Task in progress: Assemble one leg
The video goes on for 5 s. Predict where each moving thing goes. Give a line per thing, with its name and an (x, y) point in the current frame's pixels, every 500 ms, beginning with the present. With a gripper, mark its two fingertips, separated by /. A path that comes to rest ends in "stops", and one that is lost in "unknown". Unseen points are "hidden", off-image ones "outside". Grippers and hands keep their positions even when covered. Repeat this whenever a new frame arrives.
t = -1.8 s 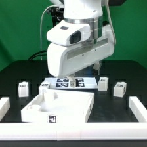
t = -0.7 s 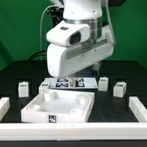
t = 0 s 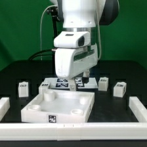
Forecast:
white square tabletop: (61, 106) (61, 106) (61, 106) (58, 107) (57, 107) (69, 108) (84, 110) (95, 111) (99, 111) stops
robot gripper: (74, 91)/(85, 82) (68, 96)/(77, 87) (65, 101)/(73, 91) (66, 99)/(70, 94) (67, 98)/(70, 95) (74, 99)/(76, 96) (84, 101)/(84, 97) (93, 102)/(93, 98) (97, 104)/(95, 96) (97, 106)/(95, 95) (95, 98)/(94, 88)

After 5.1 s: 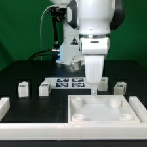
robot gripper: (94, 95)/(93, 85) (93, 92)/(97, 83) (89, 90)/(106, 84) (99, 87)/(122, 84) (104, 85)/(131, 86) (102, 85)/(126, 87) (101, 83)/(124, 86) (104, 84)/(126, 87) (107, 86)/(130, 89) (109, 87)/(130, 89) (113, 88)/(124, 89)

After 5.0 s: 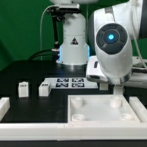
white table leg: (119, 89) (118, 85) (117, 72) (119, 72) (122, 72) (126, 73) (130, 76) (134, 85) (133, 92) (130, 96) (129, 97)
robot gripper: (113, 88)/(124, 89) (113, 84)/(124, 85) (111, 71)/(123, 72) (112, 72)/(125, 71) (115, 73)/(129, 71) (118, 74)/(133, 71) (120, 77)/(136, 73) (124, 87)/(141, 83) (123, 93)/(139, 89) (119, 96)/(136, 93) (118, 98)/(135, 94)

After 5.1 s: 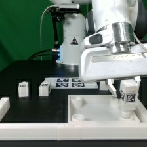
white table leg: (129, 98) (129, 101) stops
robot gripper: (118, 99)/(135, 94) (119, 102)/(136, 98) (113, 103)/(139, 100) (112, 101)/(141, 97) (112, 100)/(143, 95) (111, 99)/(144, 93) (109, 101)/(141, 96) (109, 100)/(142, 95) (115, 95)/(146, 89) (113, 96)/(145, 89) (116, 97)/(141, 91)

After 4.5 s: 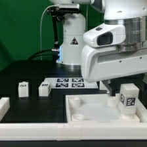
white square tabletop: (98, 110) (98, 110) (98, 110) (102, 110) (105, 110) stops
white table leg: (129, 101) (128, 101) (128, 101) (130, 101) (132, 100) (132, 100) (132, 100) (132, 100) (132, 101) (133, 101) (133, 102)
robot gripper: (113, 96)/(145, 89) (116, 97)/(141, 91) (119, 97)/(138, 93) (121, 95)/(138, 96) (124, 93)/(139, 99) (120, 91)/(145, 100) (117, 95)/(146, 96) (118, 98)/(146, 92) (121, 97)/(145, 93) (124, 96)/(142, 95) (126, 95)/(142, 98)

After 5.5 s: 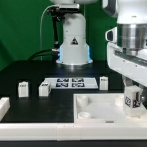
robot gripper: (128, 94)/(141, 101) (120, 93)/(146, 100) (117, 96)/(146, 96) (119, 98)/(146, 92) (121, 97)/(145, 94) (124, 96)/(143, 98) (125, 94)/(143, 101) (125, 92)/(144, 103) (116, 93)/(146, 99) (112, 96)/(146, 94) (117, 97)/(146, 91)

